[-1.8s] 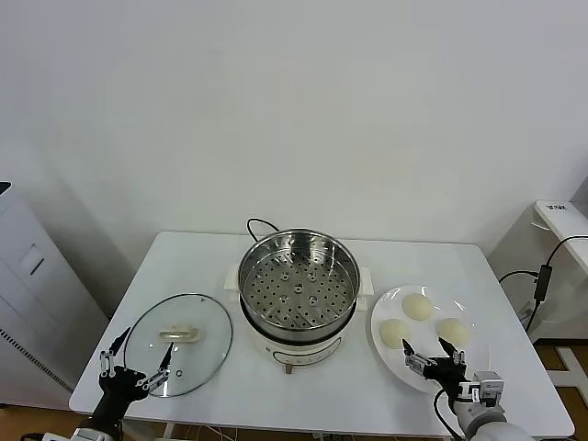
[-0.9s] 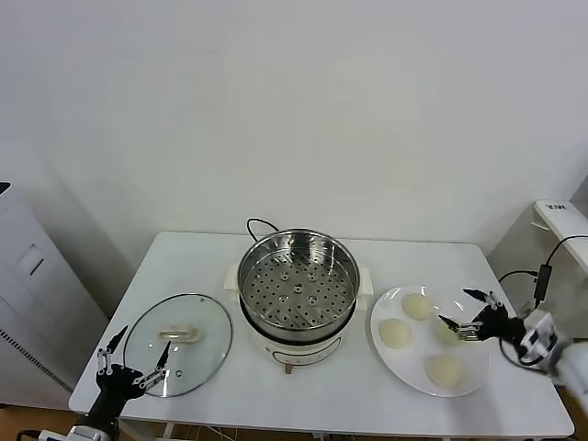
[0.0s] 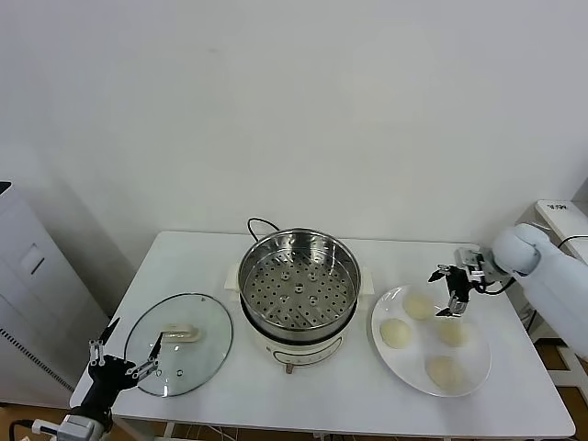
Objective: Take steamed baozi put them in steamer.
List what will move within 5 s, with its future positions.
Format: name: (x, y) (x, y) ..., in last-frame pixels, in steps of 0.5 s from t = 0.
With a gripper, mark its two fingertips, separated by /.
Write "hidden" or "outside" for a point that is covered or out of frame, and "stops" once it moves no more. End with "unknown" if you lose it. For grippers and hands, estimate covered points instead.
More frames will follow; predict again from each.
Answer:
white baozi: (418, 306) (418, 306) (419, 304) (409, 277) (370, 231) (322, 245) (301, 268) (292, 266) stops
robot's left gripper: (121, 319)/(162, 332) (118, 321)/(159, 334) (108, 325)/(150, 338) (95, 331)/(139, 343) (89, 330)/(133, 342) (84, 327)/(129, 339) (82, 330)/(127, 341) (84, 328)/(129, 340) (83, 325)/(128, 337) (76, 326)/(123, 337) (75, 331)/(121, 342)
robot's right gripper: (426, 284)/(431, 315) (416, 291)/(422, 321) (420, 294)/(423, 309) (404, 263)/(407, 272) (351, 218)/(358, 226) (311, 246)/(320, 251) (291, 264)/(302, 268) (278, 238)/(307, 252) (351, 209)/(365, 239) (397, 279)/(408, 310) (394, 310)/(404, 342)

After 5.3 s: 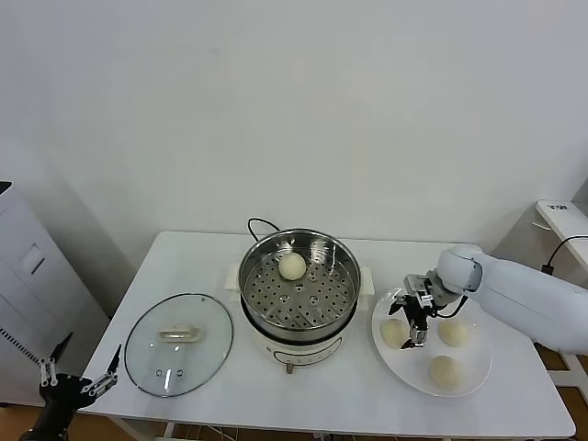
white baozi: (395, 333) (394, 331) (385, 284) (332, 270) (282, 285) (270, 288) stops
white baozi: (445, 371) (445, 371) (445, 371) (445, 371) (445, 371) (445, 371) (445, 371) (445, 371) (445, 371) (439, 361) (412, 310)
robot's left gripper: (74, 334)/(120, 344) (71, 334)/(118, 344) (75, 331)/(121, 342) (84, 332)/(129, 343) (83, 334)/(129, 344) (85, 331)/(131, 342) (90, 330)/(135, 341) (98, 326)/(143, 337) (96, 331)/(142, 341) stops
robot's right gripper: (390, 315)/(399, 347) (393, 322)/(397, 335) (383, 263)/(385, 271) (313, 277)/(315, 285) (271, 284)/(272, 296) (270, 272)/(271, 301) (319, 239)/(324, 272) (409, 281)/(423, 315) (435, 336)/(454, 370) (436, 357)/(453, 386) (441, 346)/(446, 354)

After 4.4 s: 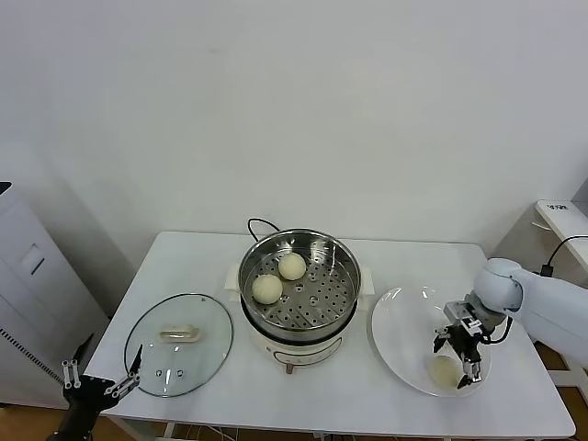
white baozi: (445, 371) (417, 320) (390, 269) (354, 272) (312, 311) (307, 312) stops
robot's left gripper: (95, 335)/(142, 345) (94, 333)/(140, 343) (94, 329)/(140, 339) (94, 329)/(140, 338) (98, 327)/(144, 336) (102, 324)/(148, 334) (105, 323)/(150, 333) (107, 319)/(152, 330) (107, 322)/(151, 333) (104, 328)/(149, 339) (103, 329)/(148, 339)
robot's right gripper: (435, 354)/(454, 387) (442, 357)/(450, 370) (396, 263)/(398, 267) (331, 279)/(335, 281) (304, 311)/(313, 313) (285, 310)/(315, 312) (308, 249)/(341, 267) (400, 241)/(417, 271) (441, 294)/(454, 324) (450, 315)/(460, 346) (453, 323)/(458, 338)

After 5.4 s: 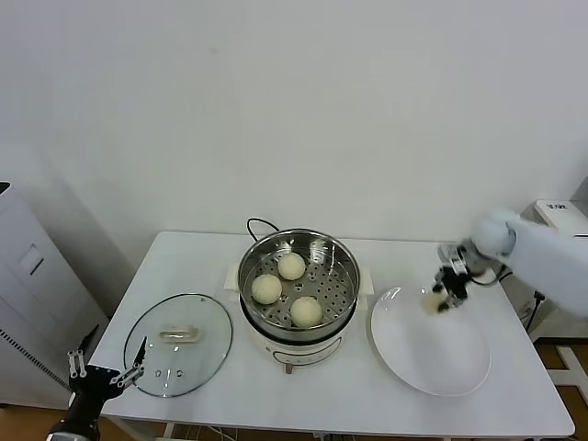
white baozi: (435, 301) (372, 263) (338, 265) (329, 278) stops
robot's left gripper: (100, 326)/(146, 336) (106, 318)/(151, 329) (103, 322)/(148, 332) (101, 320)/(147, 330) (101, 321)/(147, 331) (104, 313)/(150, 323) (106, 306)/(152, 317) (107, 306)/(153, 320) (118, 322)/(157, 342) (143, 331)/(162, 356) (157, 314)/(169, 338)
robot's right gripper: (428, 289)/(432, 303) (364, 236)/(368, 250) (332, 266)/(335, 279) (329, 273)/(333, 289) (328, 261)/(334, 290) (310, 214)/(305, 244) (360, 167)/(331, 180) (409, 227)/(377, 227) (447, 285)/(411, 281) (473, 317)/(434, 311) (483, 329)/(443, 322)

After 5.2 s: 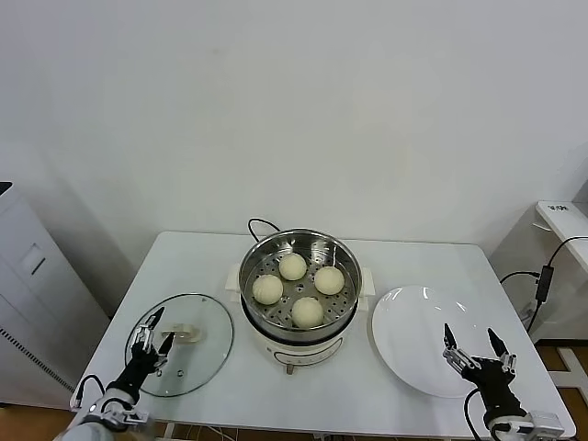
glass lid with cream handle: (178, 345) (178, 345) (175, 341) (147, 317) (167, 287) (230, 276) (269, 275) (287, 276) (299, 278) stops
robot's left gripper: (164, 309)/(175, 333) (170, 303)/(178, 325) (173, 307)/(177, 315) (143, 289)/(144, 291) (146, 247)/(148, 249) (225, 241)/(226, 243) (279, 240)/(279, 242) (295, 244)/(296, 246) (293, 243)/(293, 245) (294, 245)/(294, 247) (297, 246)/(297, 248)
robot's right gripper: (487, 331)/(446, 325) (491, 336)/(449, 329) (492, 336)/(450, 328) (486, 332)/(444, 325) (489, 334)/(448, 328) (499, 346)/(456, 339) (503, 351)/(460, 344) (505, 354)/(462, 346) (505, 356)/(462, 348) stops

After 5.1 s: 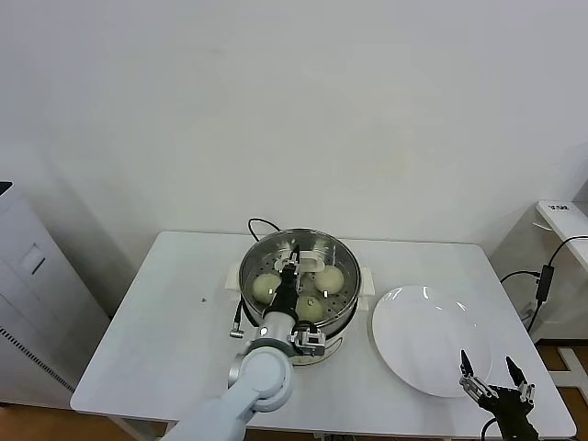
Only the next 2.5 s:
robot's left gripper: (296, 246)/(296, 248) (292, 243)/(293, 252) (277, 241)/(288, 267) (212, 227)/(244, 252) (134, 266)/(177, 277) (115, 297)/(160, 303)
robot's right gripper: (506, 359)/(463, 351) (505, 357)/(463, 349) (489, 347)/(448, 341) (459, 304)/(421, 302) (441, 293)/(405, 292) (436, 297)/(400, 297)

